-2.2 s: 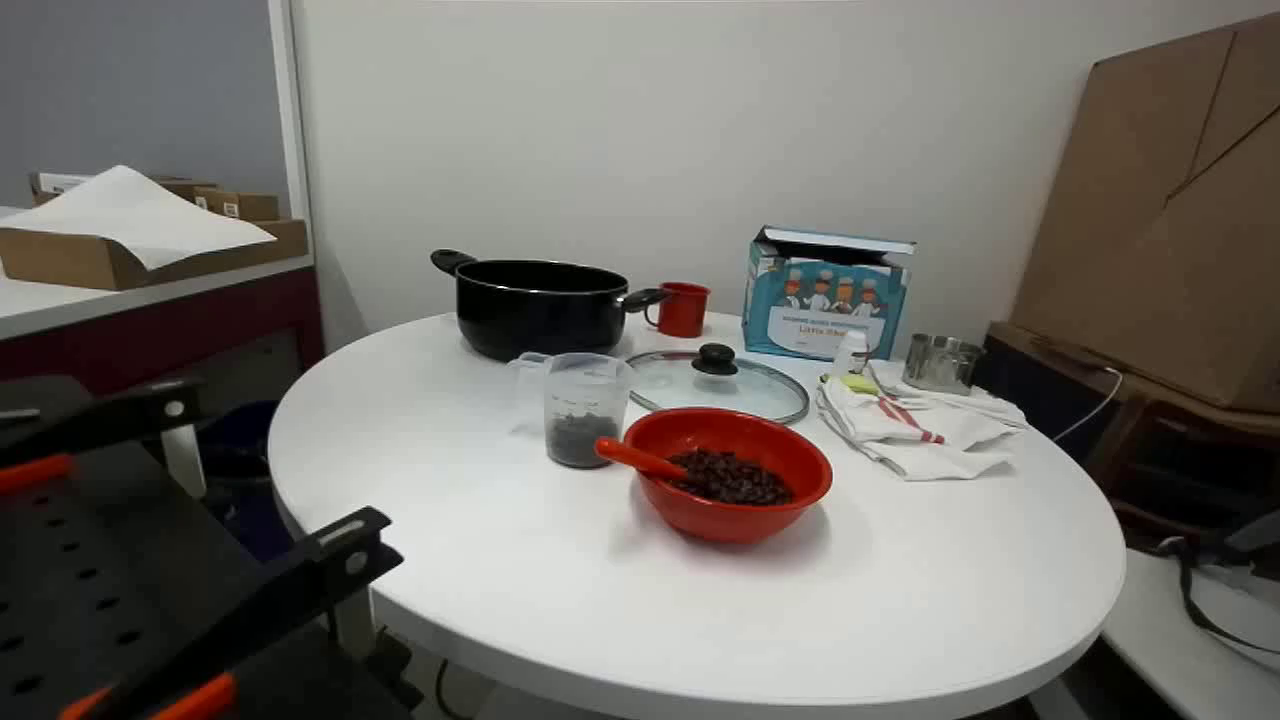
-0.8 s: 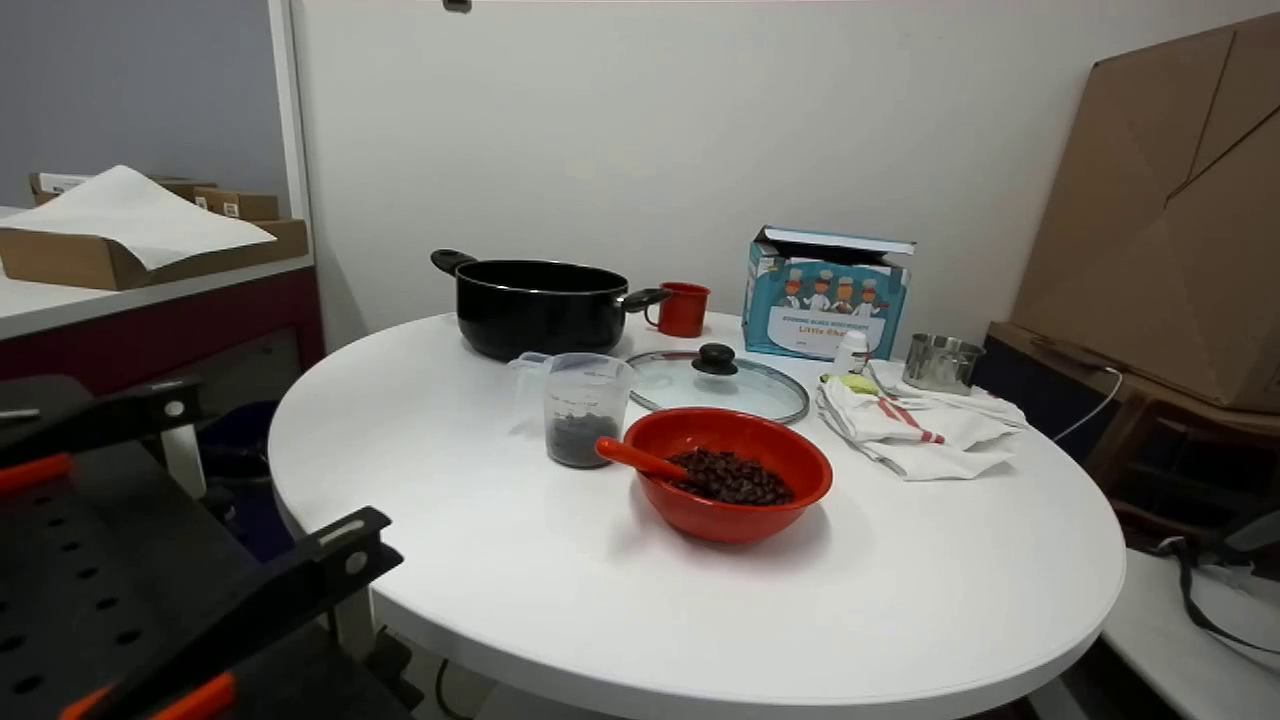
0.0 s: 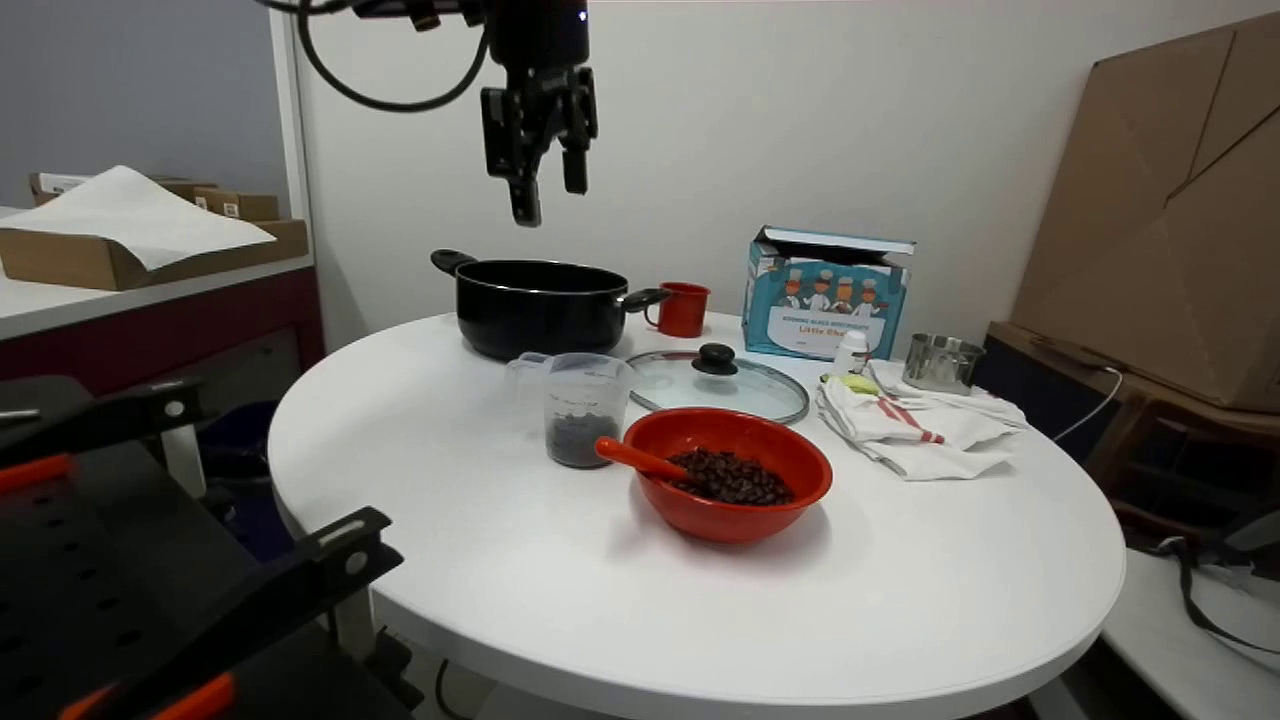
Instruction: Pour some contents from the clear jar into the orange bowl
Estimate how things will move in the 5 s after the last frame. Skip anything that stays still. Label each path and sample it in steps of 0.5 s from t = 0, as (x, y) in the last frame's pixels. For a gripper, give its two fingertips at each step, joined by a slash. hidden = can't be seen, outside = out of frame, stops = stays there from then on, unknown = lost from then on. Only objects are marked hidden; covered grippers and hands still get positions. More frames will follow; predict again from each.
clear plastic measuring jar: (580, 408) (580, 408) (580, 408) (580, 408) (580, 408) (580, 408) (580, 408) (580, 408) (582, 406) (586, 396) (580, 337)
gripper: (533, 223)/(576, 191) (522, 287)/(588, 262) (510, 313)/(573, 290) (462, 341)/(527, 324) (473, 345)/(538, 333) (494, 341)/(547, 332) (521, 354)/(561, 343) (524, 374)/(560, 360) (522, 378)/(545, 367) (529, 376)/(538, 371) (519, 307)/(530, 301)

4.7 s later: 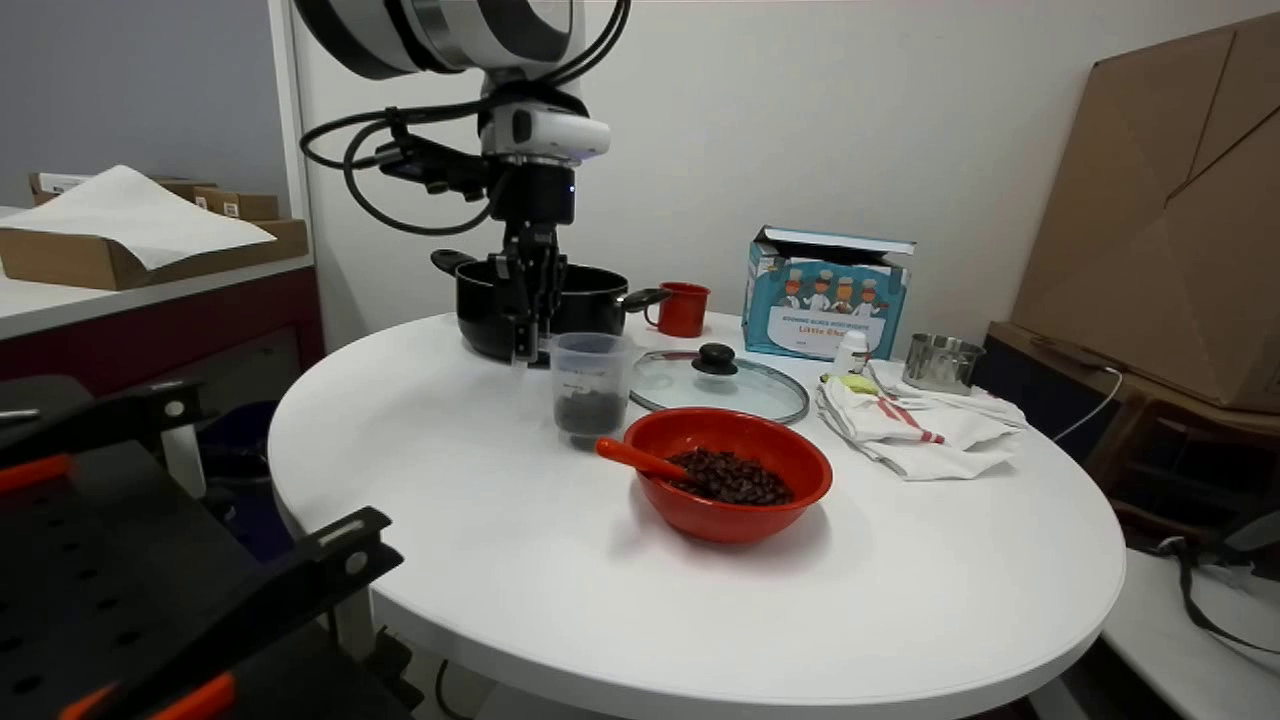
clear plastic measuring jar: (588, 388) (573, 292) (614, 284) (649, 289) (673, 290) (697, 292) (717, 287) (701, 305) (693, 306) (694, 299) (699, 294)
gripper: (530, 359)/(539, 354) (520, 257)/(532, 251) (567, 239)/(582, 234) (601, 234)/(618, 230) (630, 231)/(650, 229) (675, 225)/(698, 226) (708, 211)/(730, 213) (699, 233)/(722, 238) (687, 245)/(708, 251) (701, 224)/(722, 231) (715, 219)/(736, 226)

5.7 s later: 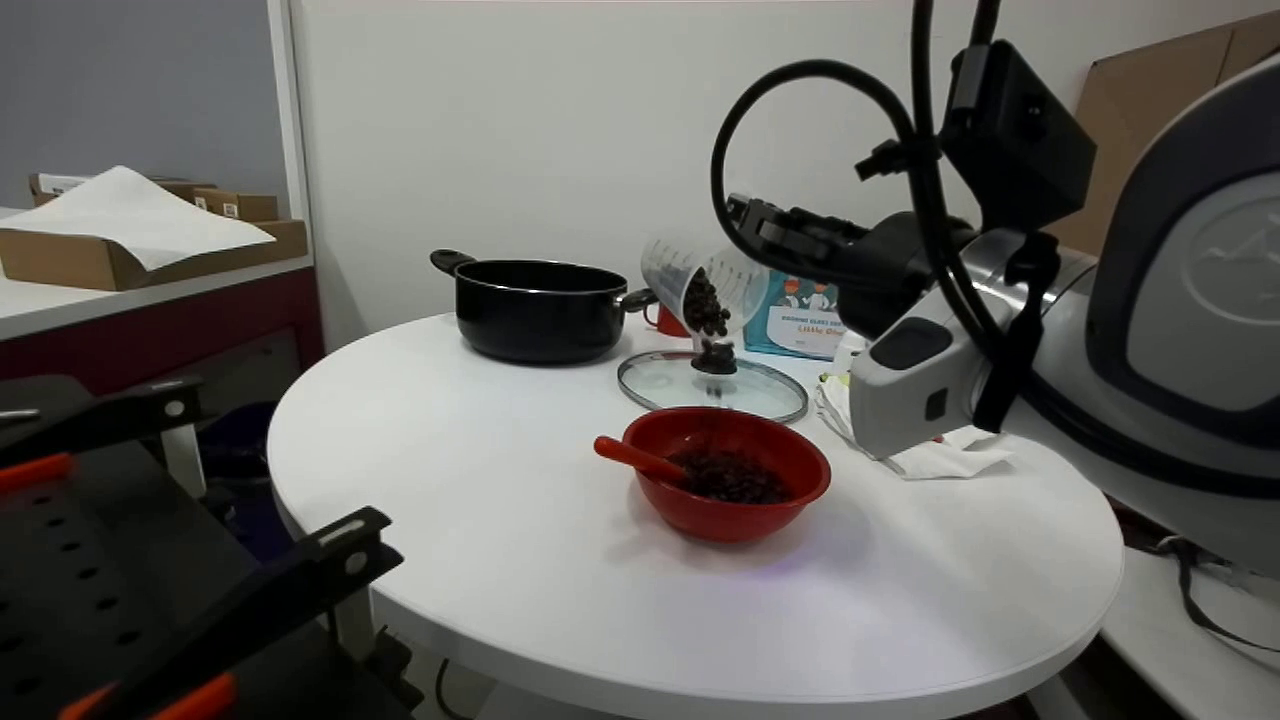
clear plastic measuring jar: (706, 286) (706, 282) (690, 274) (683, 278) (757, 308) (768, 325) (714, 330) (660, 336) (634, 330) (599, 348) (556, 382)
gripper: (719, 211)/(741, 218) (720, 214)/(742, 221) (706, 204)/(726, 212) (691, 197)/(711, 205) (768, 246)/(790, 253) (805, 261)/(827, 264) (702, 289)/(719, 289) (614, 292)/(627, 288) (586, 292)/(593, 286) (524, 323)/(529, 314) (495, 355)/(499, 347)

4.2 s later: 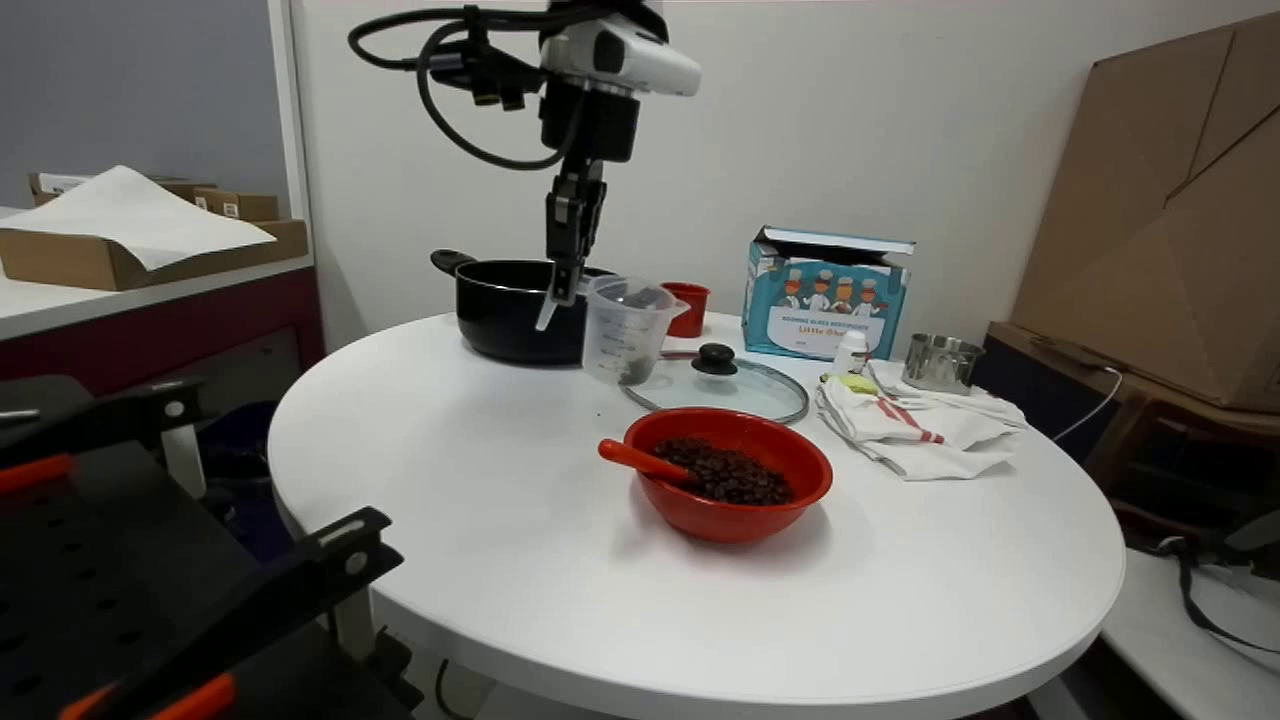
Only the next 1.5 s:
clear plastic measuring jar: (624, 328) (582, 362) (556, 390) (556, 410)
gripper: (563, 304)/(569, 296) (505, 335)/(509, 327) (494, 368)/(498, 360) (495, 393)/(502, 378)

